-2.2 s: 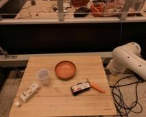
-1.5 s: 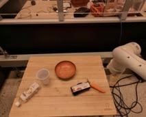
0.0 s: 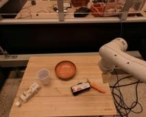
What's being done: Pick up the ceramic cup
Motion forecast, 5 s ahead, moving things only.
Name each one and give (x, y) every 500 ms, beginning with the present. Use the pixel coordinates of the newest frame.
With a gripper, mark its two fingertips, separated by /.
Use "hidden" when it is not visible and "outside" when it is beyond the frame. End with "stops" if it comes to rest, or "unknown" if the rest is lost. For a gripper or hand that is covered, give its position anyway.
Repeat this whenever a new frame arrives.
robot gripper: (106, 82)/(101, 69) (100, 81)/(94, 67) (93, 79)/(86, 66) (87, 78)/(78, 65) (80, 76)/(70, 65) (77, 75)/(65, 64) (74, 74)/(62, 64) (71, 72)/(59, 62) (69, 71)/(56, 61) (66, 70)/(53, 61) (63, 69)/(49, 61)

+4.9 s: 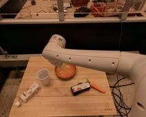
translucent plastic cup: (44, 77) (44, 77) (44, 77) (44, 77) (44, 77) (44, 77) (44, 77) (44, 77) (44, 76) (44, 74) (44, 73)
robot gripper: (63, 69)/(50, 61) (60, 69)/(47, 61) (58, 69)/(44, 62) (56, 70)/(42, 64) (56, 73)/(41, 67) (55, 75)/(41, 70) (54, 77)/(41, 72) (54, 78)/(41, 74) (53, 77)/(43, 74) (52, 75)/(45, 73) (50, 73)/(46, 72)

